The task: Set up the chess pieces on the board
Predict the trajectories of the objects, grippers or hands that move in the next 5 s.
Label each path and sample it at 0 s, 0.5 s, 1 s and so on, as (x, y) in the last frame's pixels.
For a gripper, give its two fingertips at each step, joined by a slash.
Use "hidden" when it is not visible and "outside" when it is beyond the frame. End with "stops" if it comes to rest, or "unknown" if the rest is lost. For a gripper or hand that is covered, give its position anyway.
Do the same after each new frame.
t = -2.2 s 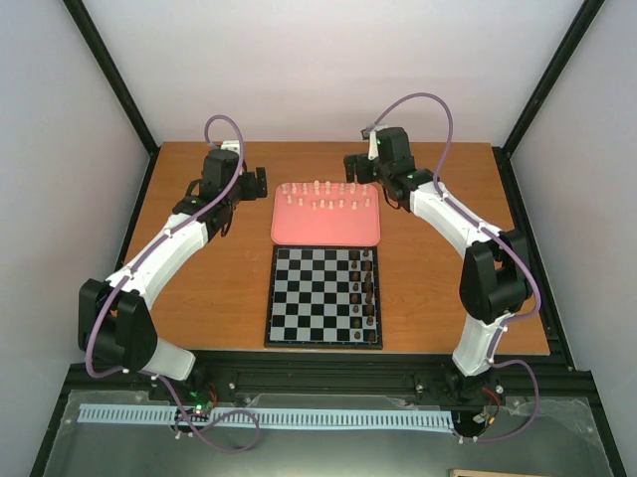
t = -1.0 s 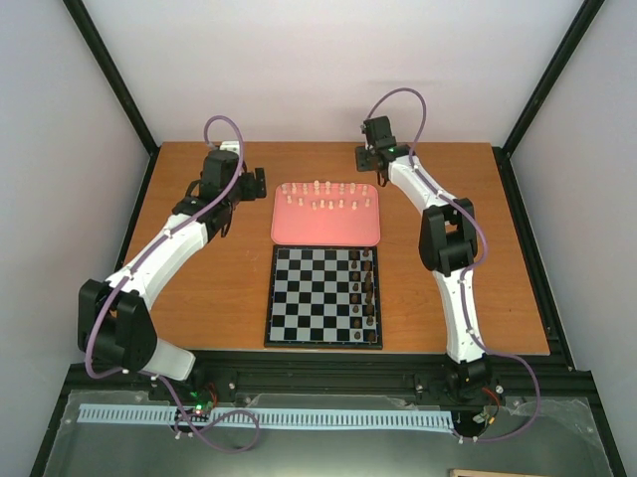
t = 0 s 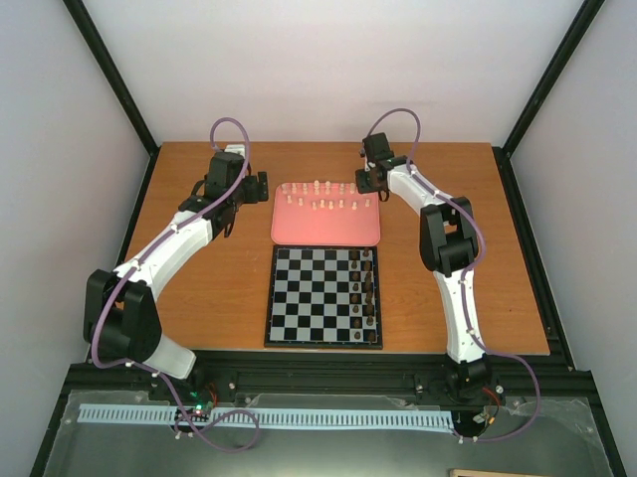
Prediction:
robot's left gripper: (224, 179)/(261, 178) (224, 179)/(261, 178) (224, 179)/(261, 178) (225, 180)/(261, 178) (225, 180)/(262, 179) (208, 182)/(245, 176) (160, 187)/(198, 168) stops
robot's right gripper: (361, 185)/(374, 183) (361, 186)/(372, 185) (359, 188)/(369, 187) (361, 188)/(365, 187) (363, 183)/(367, 182) (318, 186)/(322, 184) (276, 235)/(280, 233) (279, 246)/(282, 243) stops

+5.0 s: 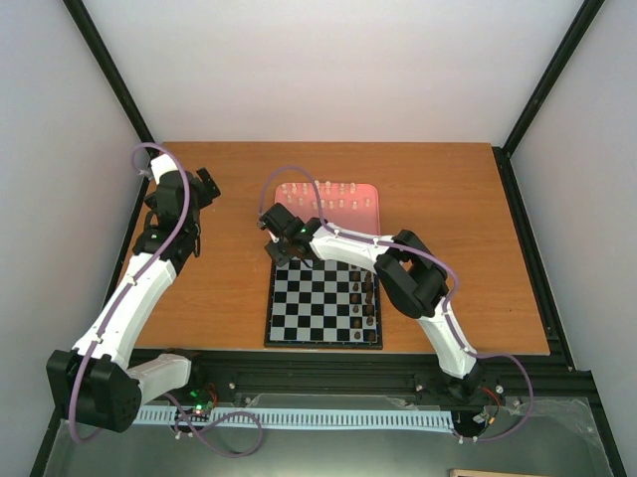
robot's right gripper: (278, 248)/(281, 246) (277, 257)/(289, 247) (281, 218)/(303, 204) (351, 187)/(368, 183) (361, 197)/(374, 194) (364, 202)/(374, 200) (363, 198)/(370, 197) (367, 199)/(370, 199) (357, 188)/(360, 187) (299, 230)/(302, 229) (294, 245)/(297, 243)

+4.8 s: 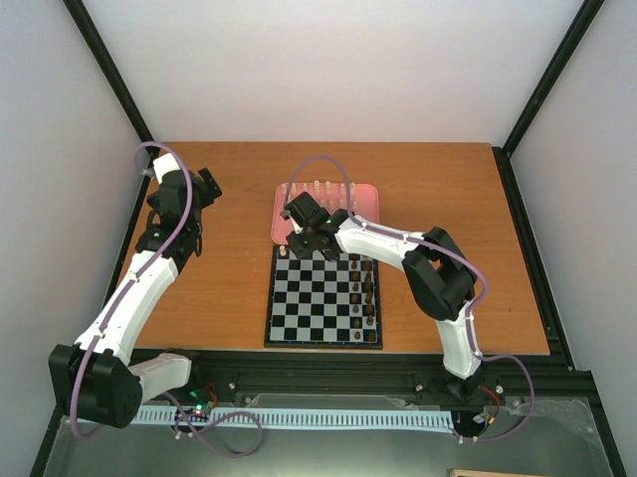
robot's right gripper: (297, 242)/(299, 241) (291, 249)/(293, 247) (291, 250)/(294, 248) (290, 248)/(293, 246) (287, 253)/(299, 246) (289, 234)/(305, 225) (344, 187)/(360, 184) (350, 184)/(363, 182) (351, 183)/(361, 181) (350, 185)/(358, 183) (353, 185)/(355, 184)

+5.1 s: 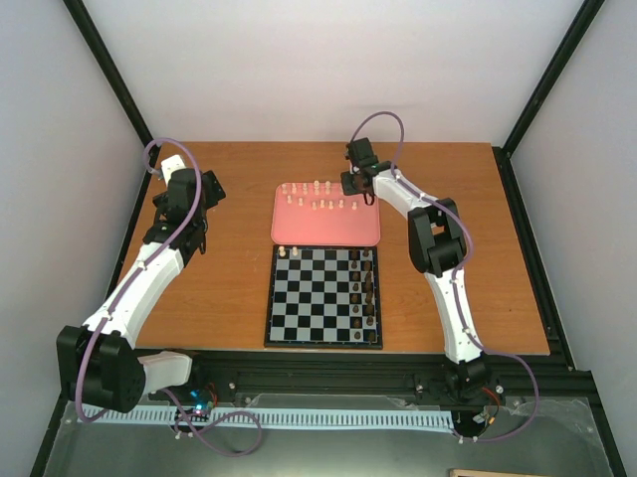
robot's right gripper: (353, 185)/(355, 184) (346, 172)/(348, 171) (290, 236)/(292, 235) (278, 254)/(280, 252) (275, 260)/(277, 258) (277, 261)/(279, 259) (278, 261)/(280, 259) (279, 259)/(281, 258) (277, 261)/(282, 257) (274, 257)/(285, 248) (311, 213)/(333, 203)

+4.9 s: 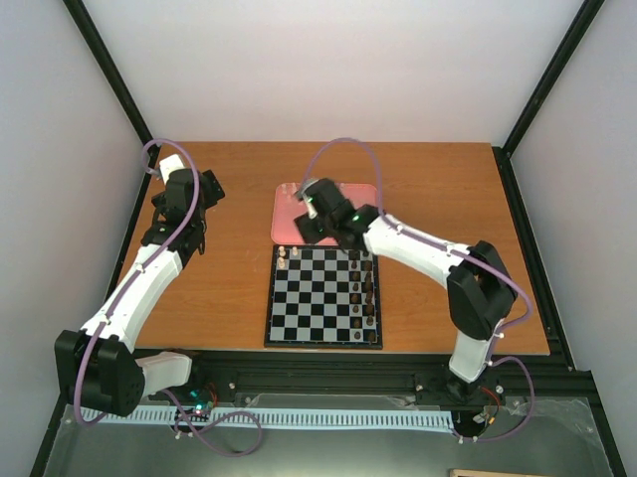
robot's right gripper: (298, 225)/(319, 213) (343, 186)/(361, 182) (349, 201)/(362, 198) (351, 203)/(362, 201) (351, 203)/(358, 201) (353, 203)/(356, 203) (336, 201)/(338, 200) (296, 249)/(299, 247) (295, 260)/(297, 259) stops

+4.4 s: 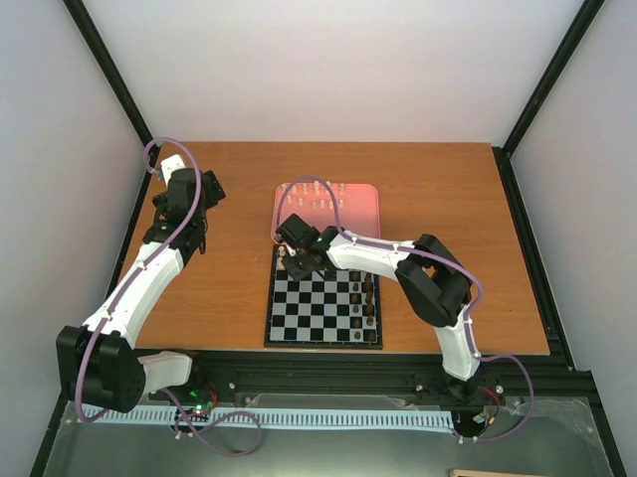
robot's right gripper: (294, 265)/(297, 263) (291, 261)/(293, 259) (291, 261)/(293, 259) (290, 261)/(294, 258) (288, 265)/(301, 256) (293, 250)/(311, 239) (331, 197)/(349, 192) (335, 191)/(350, 187) (340, 189)/(354, 186) (343, 185)/(347, 184) (347, 186)/(351, 186)

